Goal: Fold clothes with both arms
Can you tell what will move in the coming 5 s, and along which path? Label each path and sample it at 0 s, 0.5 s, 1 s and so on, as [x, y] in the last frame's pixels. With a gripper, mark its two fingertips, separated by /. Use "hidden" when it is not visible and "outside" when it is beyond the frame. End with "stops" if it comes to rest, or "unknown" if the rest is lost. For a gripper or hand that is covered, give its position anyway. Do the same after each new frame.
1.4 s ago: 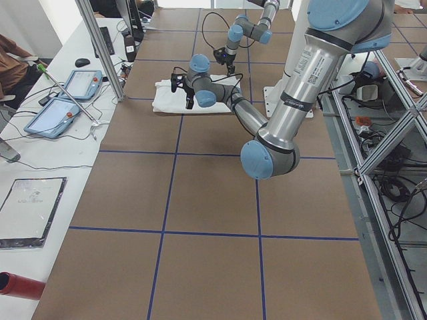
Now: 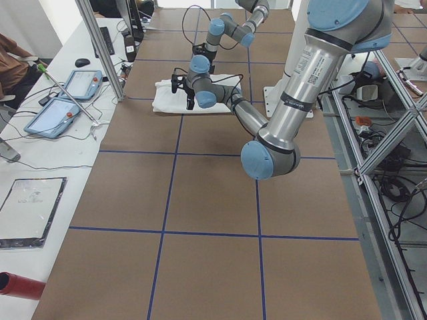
robot's left gripper: [188, 109]/[188, 93] [188, 109]/[188, 94] [188, 108]/[188, 93] [188, 106]/[188, 91] [198, 103]/[197, 87] [230, 104]/[227, 89] [244, 109]/[238, 96] [242, 111]/[236, 99] [241, 113]/[236, 101] stops
robot's right gripper: [208, 77]/[203, 67] [203, 84]/[198, 74] [200, 79]/[196, 69] [198, 72]/[193, 62] [204, 64]/[199, 57] [213, 56]/[209, 50] [218, 56]/[216, 51] stops

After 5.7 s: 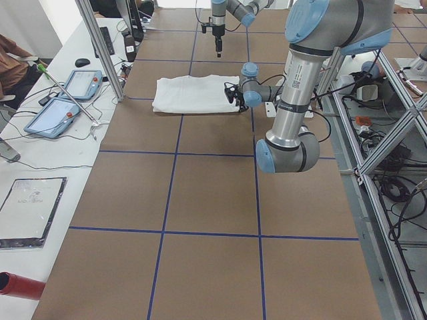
robot's right gripper: [220, 58]/[218, 52] [220, 58]/[218, 52] [221, 61]/[221, 55] [232, 77]/[236, 70] [238, 82]/[243, 75] [237, 83]/[242, 75] [235, 84]/[241, 76] [235, 86]/[241, 78] [236, 87]/[242, 79] [237, 86]/[240, 82] [237, 85]/[237, 84]

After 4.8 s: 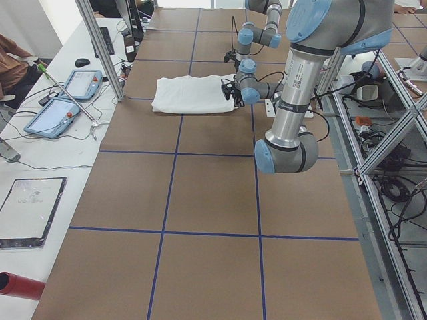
white cloth garment: [197, 95] [197, 94] [203, 95] [213, 96] [223, 98] [224, 98] [220, 99] [217, 100] [216, 100] stops
robot's left gripper: [235, 106]/[235, 106] [235, 106]/[235, 105] [239, 102]/[238, 102] [253, 96]/[253, 96] [270, 93]/[269, 92] [253, 86]/[253, 86] [232, 88]/[231, 88] [220, 87]/[219, 87] [206, 93]/[206, 92] [202, 99]/[201, 98] [201, 102]/[200, 101]
robot's right gripper: [238, 85]/[238, 84] [237, 84]/[237, 84] [242, 80]/[242, 80] [255, 76]/[256, 75] [263, 71]/[263, 70] [254, 72]/[255, 71] [237, 69]/[237, 69] [226, 69]/[227, 69] [218, 71]/[218, 70] [212, 78]/[213, 77] [209, 80]/[209, 79]

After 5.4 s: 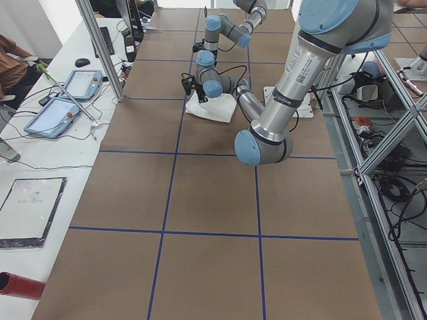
robot's left gripper: [200, 102]/[200, 102] [201, 103]/[199, 100] [194, 109]/[188, 97] [183, 118]/[180, 104] [162, 149]/[165, 134] [157, 194]/[167, 177] [160, 215]/[173, 197] [162, 230]/[174, 210] [170, 233]/[179, 212] [180, 233]/[187, 210] [182, 235]/[189, 212]
robot's right gripper: [209, 80]/[209, 79] [209, 80]/[209, 79] [204, 77]/[211, 73] [198, 68]/[204, 62] [190, 42]/[191, 34] [199, 21]/[197, 14] [207, 10]/[204, 4] [211, 8]/[208, 3] [214, 7]/[213, 1] [215, 5]/outside [219, 6]/[219, 1]

